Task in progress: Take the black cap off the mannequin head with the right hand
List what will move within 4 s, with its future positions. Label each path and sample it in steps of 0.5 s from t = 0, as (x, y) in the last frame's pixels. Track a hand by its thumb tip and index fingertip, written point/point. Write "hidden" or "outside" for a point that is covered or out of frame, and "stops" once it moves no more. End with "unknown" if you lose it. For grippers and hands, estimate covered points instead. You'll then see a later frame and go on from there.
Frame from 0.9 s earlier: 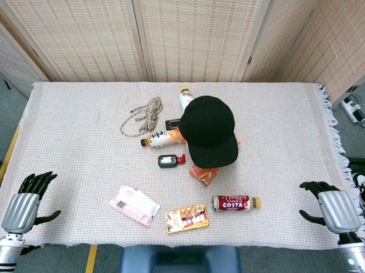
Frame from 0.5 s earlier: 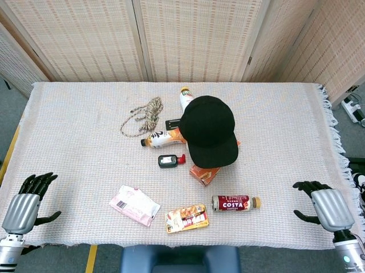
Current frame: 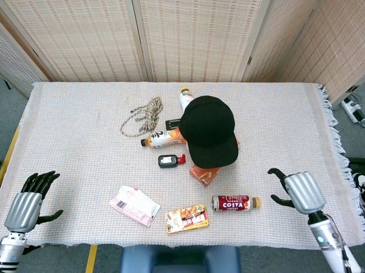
black cap: (209, 131) (209, 131) (208, 131) (209, 127) (208, 105) (230, 92) (258, 109) (264, 137) (261, 148)
right robot hand: (271, 196)/(268, 172) (241, 175)/(241, 153) (227, 166)/(225, 147) (228, 156)/(226, 141) (230, 126)/(232, 116) (245, 114)/(242, 105) (274, 127)/(271, 117) (274, 150)/(272, 135) (266, 153)/(259, 134)

